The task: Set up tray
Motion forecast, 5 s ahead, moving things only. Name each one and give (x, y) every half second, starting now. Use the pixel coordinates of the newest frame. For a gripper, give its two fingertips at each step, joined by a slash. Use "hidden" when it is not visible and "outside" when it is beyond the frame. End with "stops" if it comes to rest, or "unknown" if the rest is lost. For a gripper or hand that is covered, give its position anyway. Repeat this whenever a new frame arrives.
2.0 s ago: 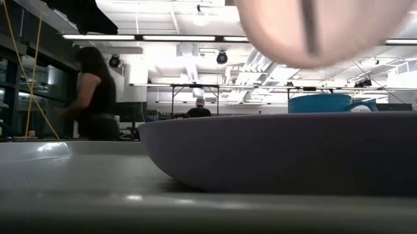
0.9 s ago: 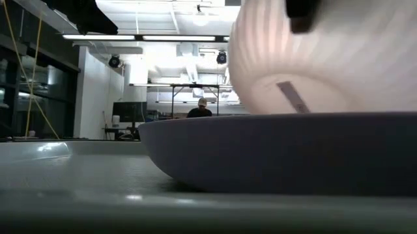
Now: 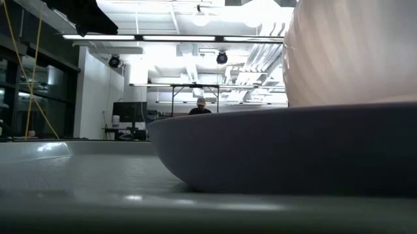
pink ribbed bowl: (357, 65) (357, 68) (353, 83) stops
robot's left gripper: (117, 34)/(117, 29) (117, 34)/(117, 29) (117, 34)/(117, 29) (111, 41)/(111, 36) (61, 62)/(61, 52) (37, 67)/(34, 57) (41, 79)/(36, 66) (59, 103)/(51, 90) (63, 113)/(48, 97) (78, 137)/(62, 123) (91, 150)/(77, 140)

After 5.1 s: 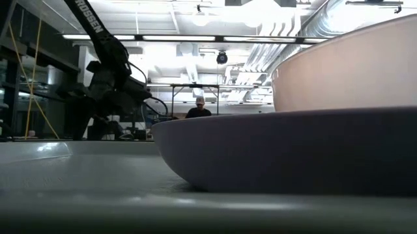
robot's left gripper: (89, 154)/(75, 144) (80, 149)/(65, 136) (77, 154)/(64, 141) (78, 153)/(65, 140) (74, 155)/(58, 143) (74, 156)/(60, 144) (71, 158)/(56, 147) (72, 159)/(60, 149) (71, 161)/(56, 154) (72, 161)/(56, 159) (73, 161)/(58, 160)

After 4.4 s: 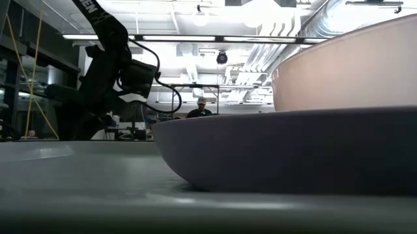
teal cloth napkin: hidden hidden hidden hidden (56, 134) (55, 122) (39, 107) (33, 83) (31, 97) (75, 138) (78, 159)
robot's left gripper: (71, 161)/(56, 158) (73, 161)/(57, 160) (66, 164)/(61, 163) (72, 154)/(71, 154) (74, 134)/(74, 133) (69, 102)/(68, 102) (60, 64)/(60, 63) (52, 18)/(52, 17) (31, 46)/(31, 46) (119, 134)/(119, 134) (119, 135)/(119, 135)

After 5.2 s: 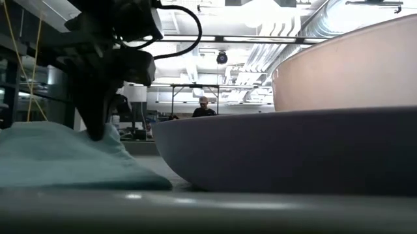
teal cloth napkin: (68, 161) (71, 157) (73, 154) (75, 156) (77, 158) (70, 164) stops
robot's left gripper: (96, 141)/(96, 141) (109, 118)/(109, 117) (105, 126)/(105, 126) (128, 118)/(128, 118) (143, 123)/(143, 122) (150, 145)/(149, 145) (150, 143)/(144, 144) (159, 135)/(147, 138) (151, 108)/(149, 108) (149, 59)/(149, 59) (136, 33)/(134, 32)
robot's right gripper: outside outside outside outside outside outside outside outside outside outside (252, 38)/(260, 43)

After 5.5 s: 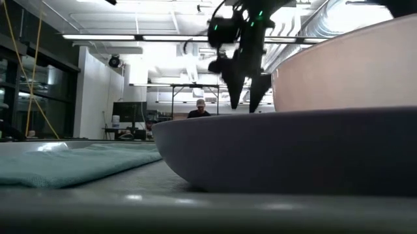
robot's left gripper: (116, 5)/(111, 1) (102, 6)/(96, 3) (102, 6)/(96, 3) (102, 5)/(95, 3) (100, 7)/(93, 5) (99, 8)/(91, 6) (96, 6)/(89, 4) (91, 3)/outside stops
robot's right gripper: (234, 111)/(249, 114) (231, 136)/(248, 138) (234, 139)/(251, 140) (236, 155)/(253, 154) (239, 162)/(253, 160) (242, 162)/(250, 161) (244, 163)/(245, 163) (242, 138)/(242, 139) (226, 89)/(227, 89) outside outside

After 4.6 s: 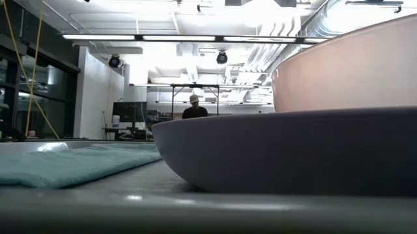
white-handled knife: hidden hidden hidden (83, 67) (51, 107) (68, 118) (85, 128) (86, 142) (87, 155) (87, 163) (87, 163)
robot's right gripper: outside outside outside (87, 66)/(88, 67) (54, 116)/(56, 117) (76, 127)/(78, 128) (77, 133)/(79, 134) (72, 132)/(83, 137) (40, 104)/(46, 109) (59, 27)/(61, 31) (162, 48)/(167, 51)

